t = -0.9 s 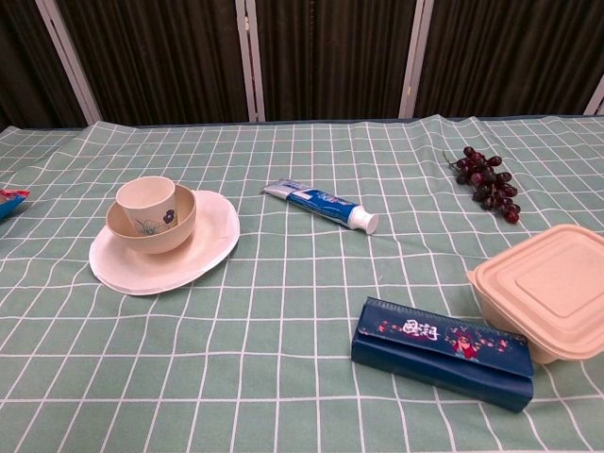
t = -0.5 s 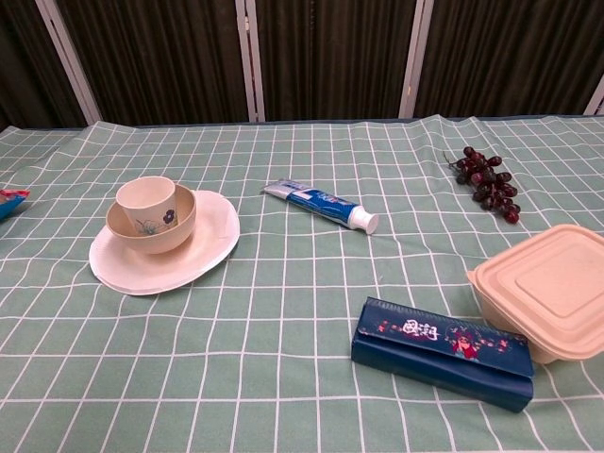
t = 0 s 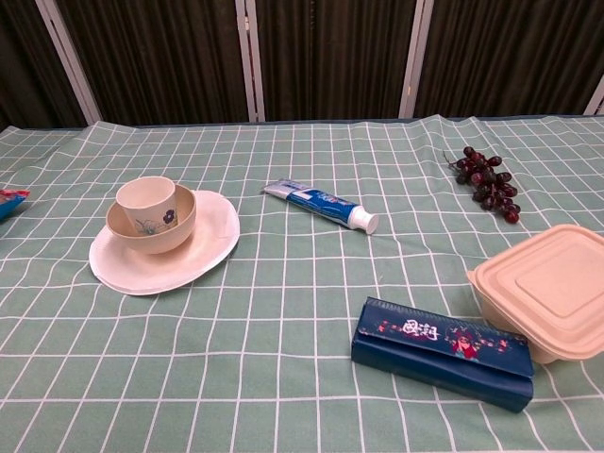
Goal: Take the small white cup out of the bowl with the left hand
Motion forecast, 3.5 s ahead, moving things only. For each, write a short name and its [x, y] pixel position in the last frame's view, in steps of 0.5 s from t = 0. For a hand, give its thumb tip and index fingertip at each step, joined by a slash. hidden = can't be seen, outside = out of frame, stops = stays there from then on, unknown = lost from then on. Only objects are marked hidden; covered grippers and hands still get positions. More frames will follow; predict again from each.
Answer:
small white floral cup: [149, 208] [149, 208] [149, 208] [148, 189] [144, 173] [76, 290] [48, 363] [53, 371]
left robot hand: outside outside [128, 214]/[132, 190] [133, 213]/[131, 203] [126, 203]/[120, 196] [26, 331]/[25, 317] [0, 400]/[0, 385] [0, 393]/[48, 366]

